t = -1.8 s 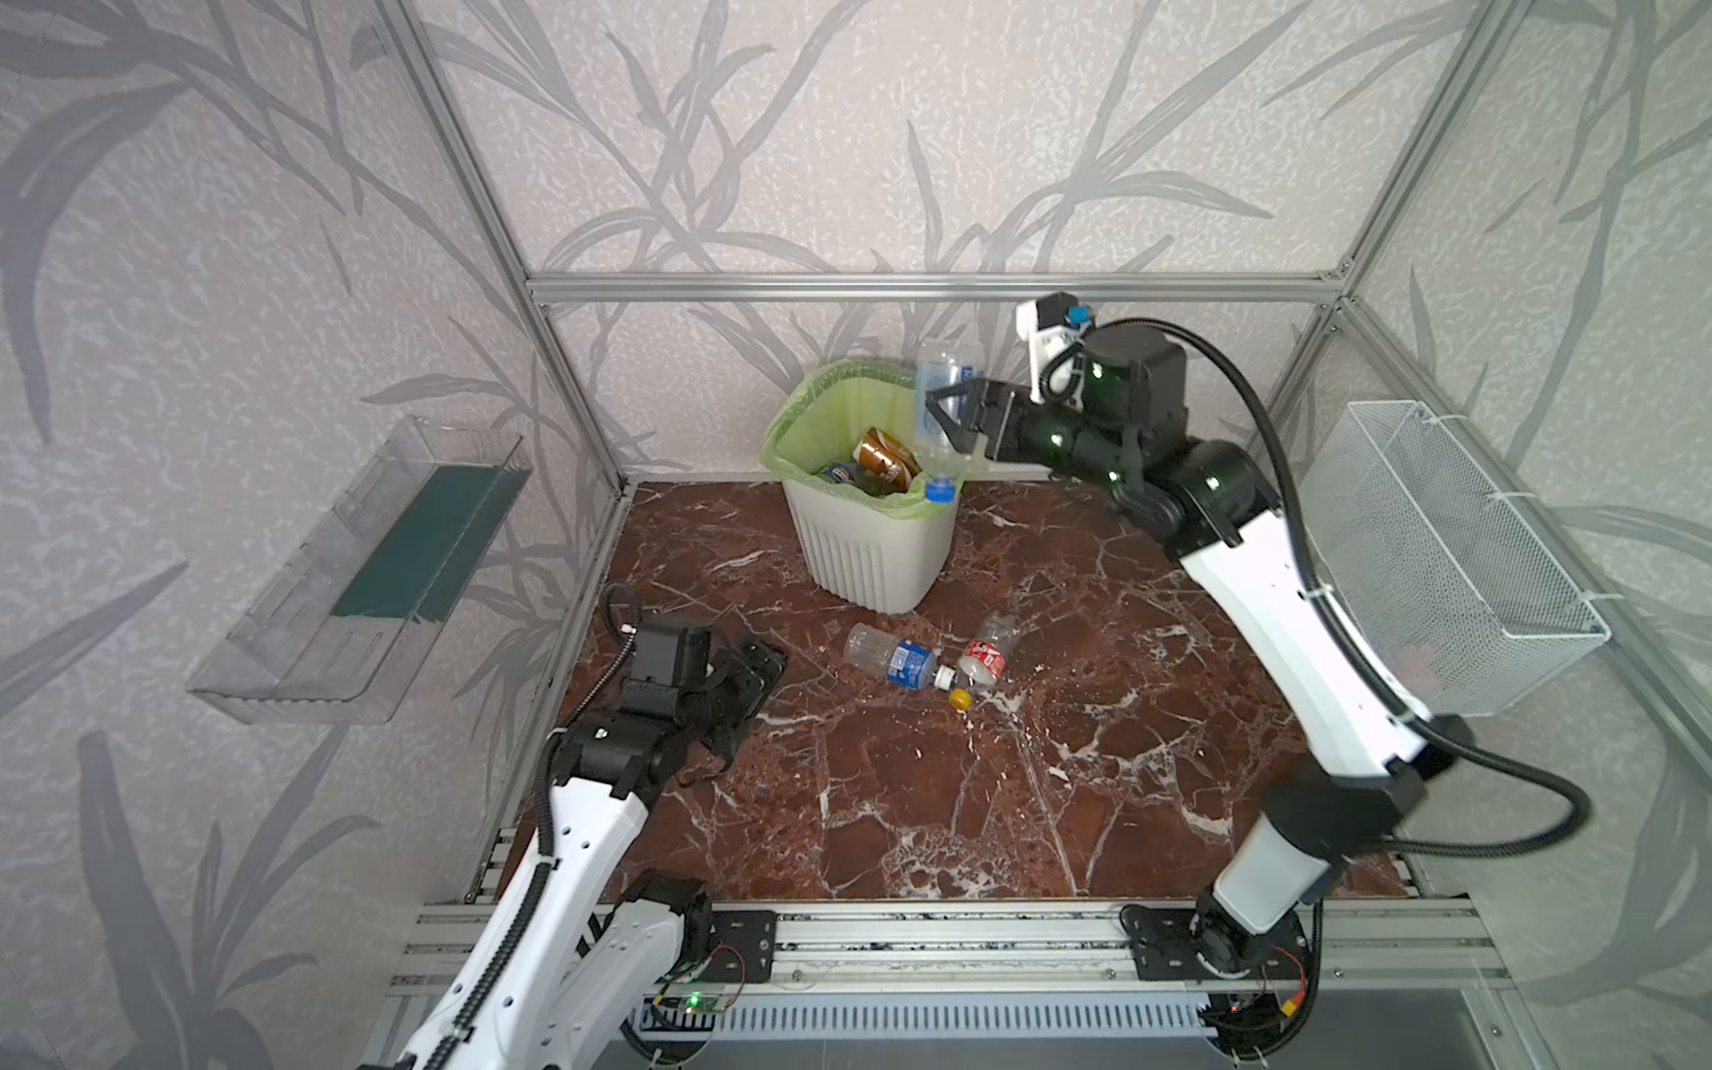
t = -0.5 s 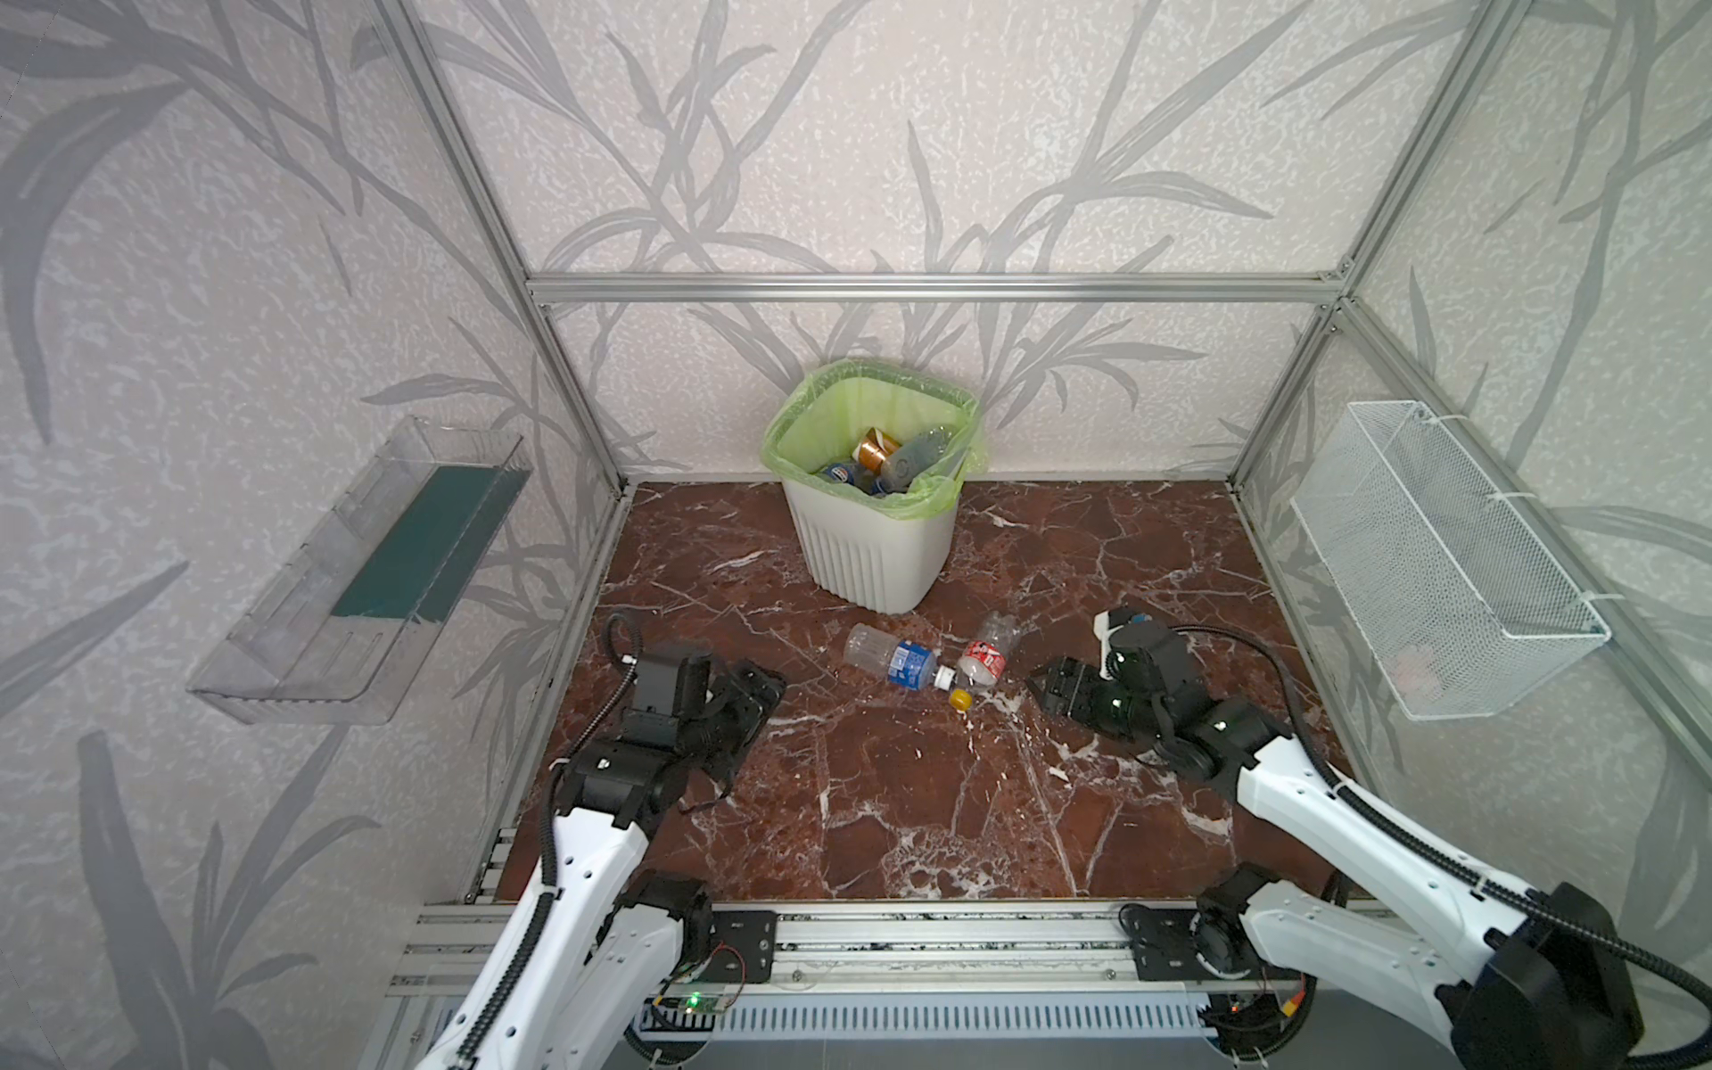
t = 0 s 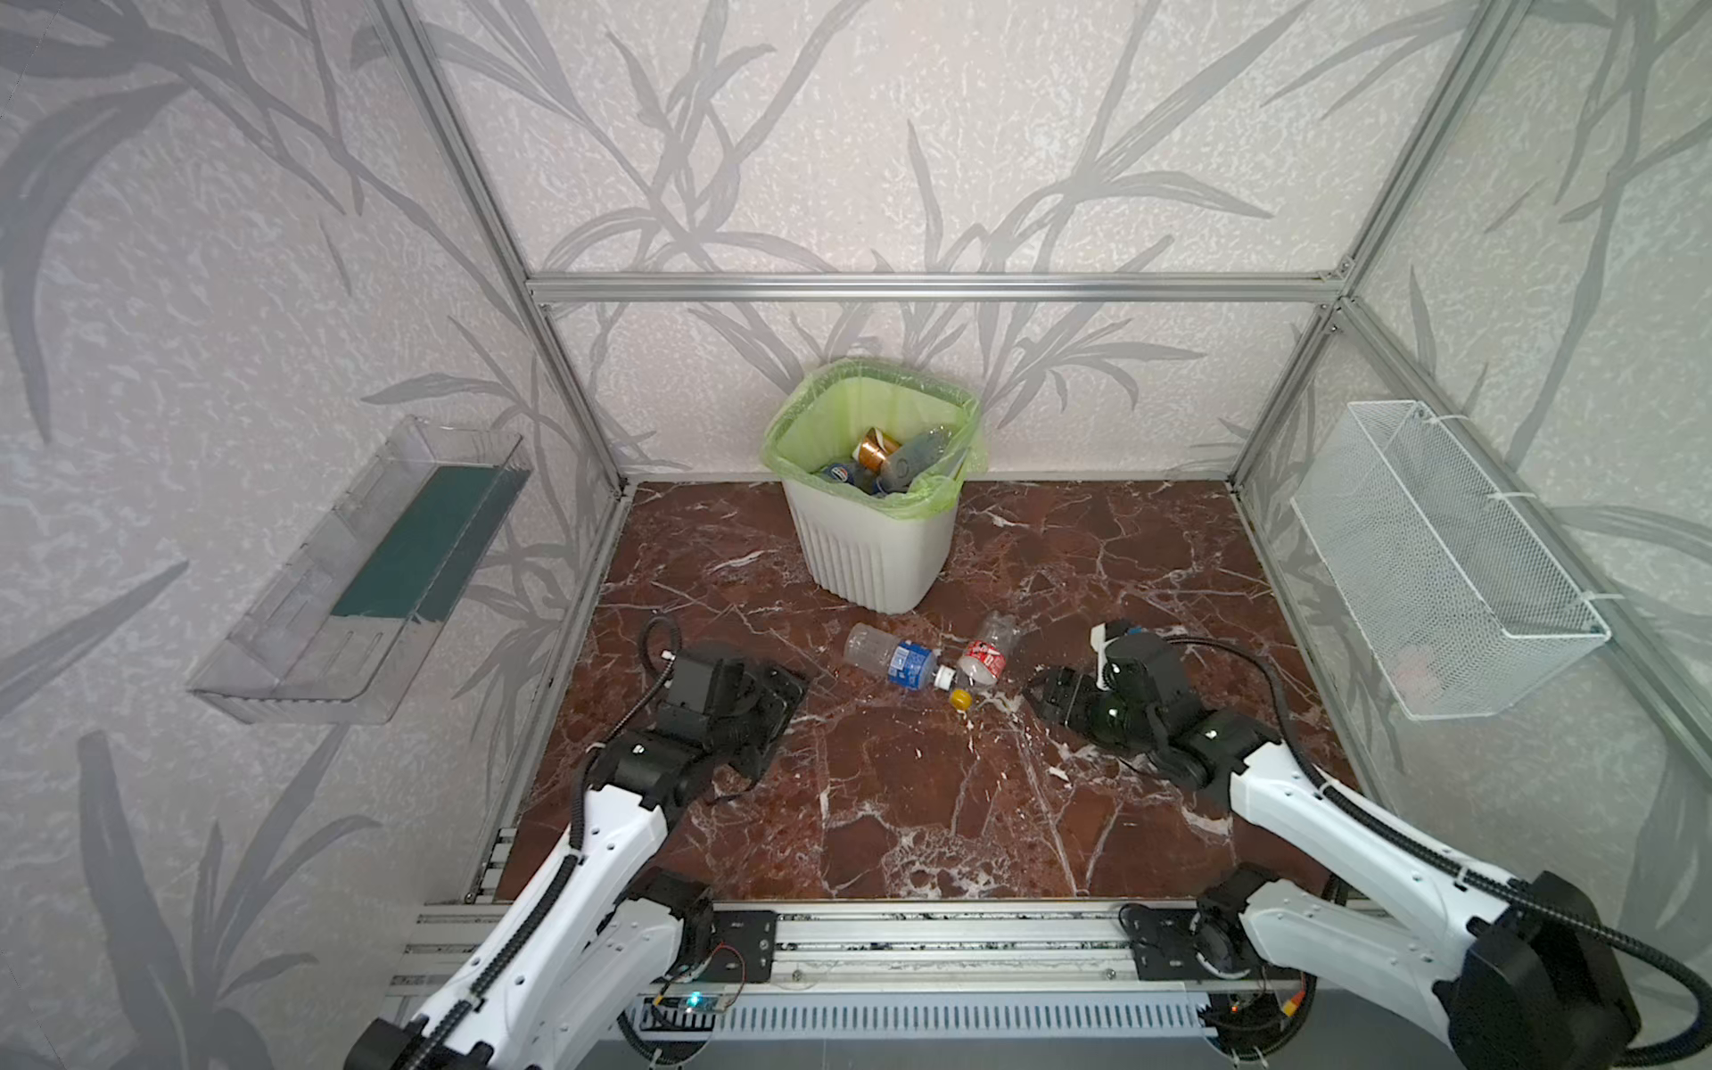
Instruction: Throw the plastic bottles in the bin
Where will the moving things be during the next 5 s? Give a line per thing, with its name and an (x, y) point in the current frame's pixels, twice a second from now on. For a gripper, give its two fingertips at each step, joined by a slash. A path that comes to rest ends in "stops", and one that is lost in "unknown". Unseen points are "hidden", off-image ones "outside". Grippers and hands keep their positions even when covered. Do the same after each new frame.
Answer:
blue-label bottle with white cap: (896, 658) (896, 658) (896, 658) (896, 658) (896, 658) (897, 657) (902, 653) (895, 672) (861, 728) (800, 772) (798, 588)
robot's left gripper: (782, 734)/(810, 679) (837, 714)/(868, 660) (867, 693)/(894, 640) (884, 687)/(910, 636) (872, 695)/(897, 655) (833, 731)/(865, 685) (860, 685)/(888, 633) (883, 684)/(909, 639) (847, 733)/(872, 700) (775, 786)/(802, 751) (766, 671)/(793, 636)

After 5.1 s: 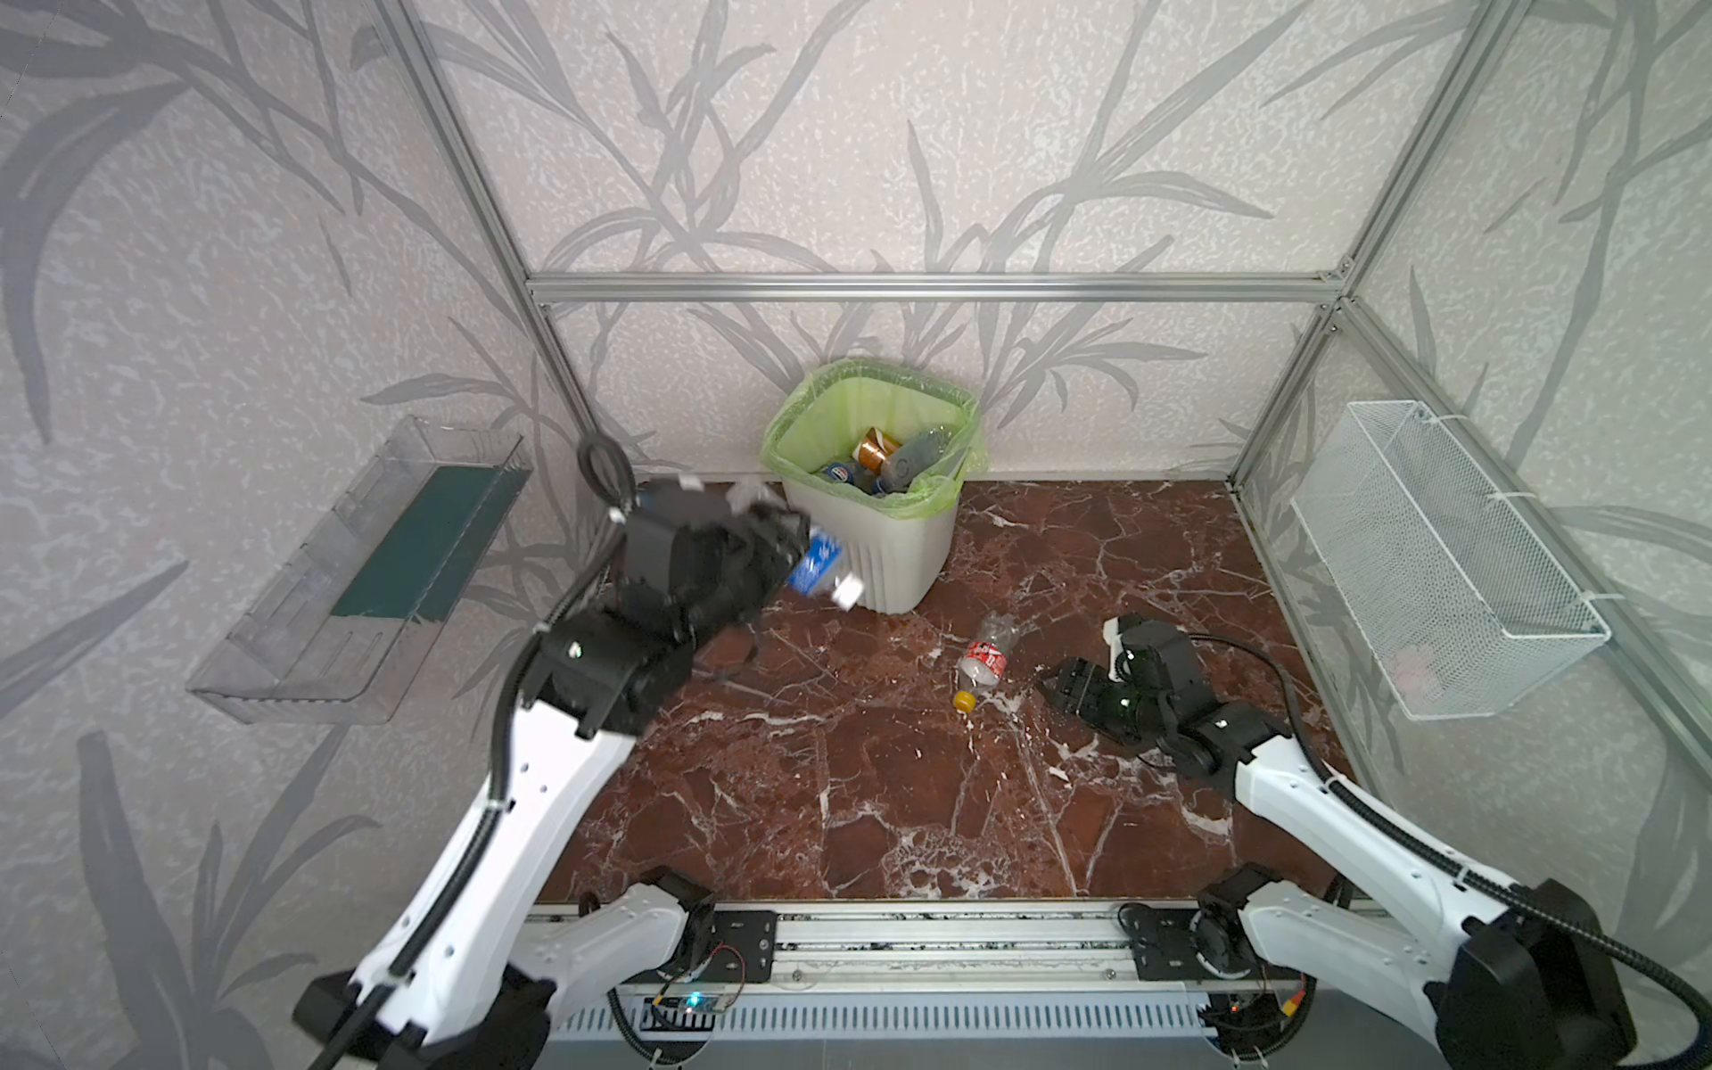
blue-label bottle with white cap: (797, 551) (847, 451) (835, 457) stops
red-label bottle with yellow cap: (984, 658) (984, 658) (984, 658) (984, 658) (984, 658) (985, 659) (994, 667) (999, 617) (975, 467) (908, 440) (869, 463)
robot's left gripper: (775, 550)/(804, 511) (766, 502)/(816, 445) (731, 645)/(779, 593) (739, 670)/(782, 617) (743, 681)/(785, 628) (743, 685)/(784, 631) (744, 685)/(785, 631) (748, 686)/(788, 633) (754, 685)/(794, 632) (751, 666)/(789, 611) (743, 680)/(780, 625)
robot's right gripper: (1036, 680)/(1076, 704) (1039, 661)/(1080, 684) (1028, 673)/(1070, 696) (1001, 653)/(1048, 675) (983, 642)/(1028, 665) (970, 637)/(1011, 661) (973, 640)/(1007, 660) (998, 662)/(1033, 678) (1004, 559)/(1038, 576) (957, 406)/(1019, 430) (955, 485)/(1031, 485)

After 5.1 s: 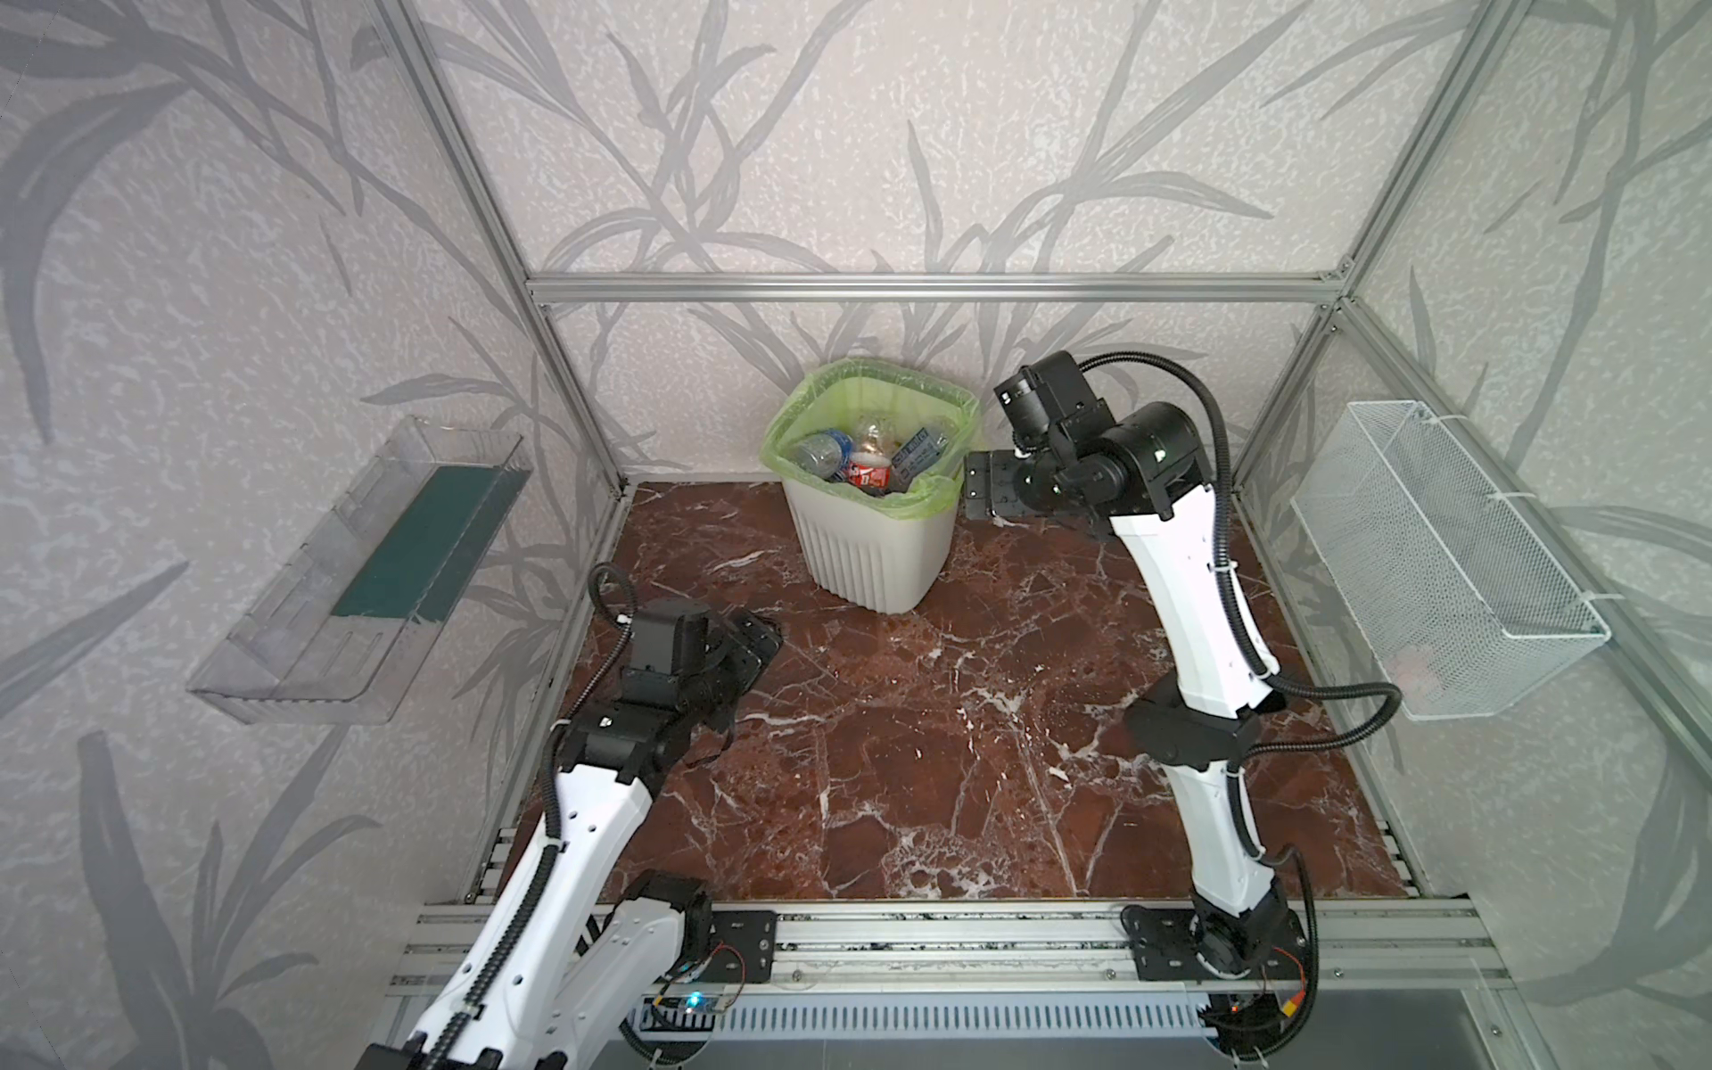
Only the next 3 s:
robot's left gripper: (741, 679)/(778, 624) (721, 676)/(763, 621) (632, 649)/(692, 601) (613, 680)/(678, 642) (636, 648)/(701, 623) (656, 638)/(721, 621) (657, 638)/(722, 621)
robot's right gripper: (968, 490)/(1047, 487) (1101, 620)/(1177, 627) (1122, 649)/(1189, 654) (1113, 643)/(1179, 645) (1107, 614)/(1172, 614) (1100, 619)/(1163, 616) (1096, 622)/(1159, 617)

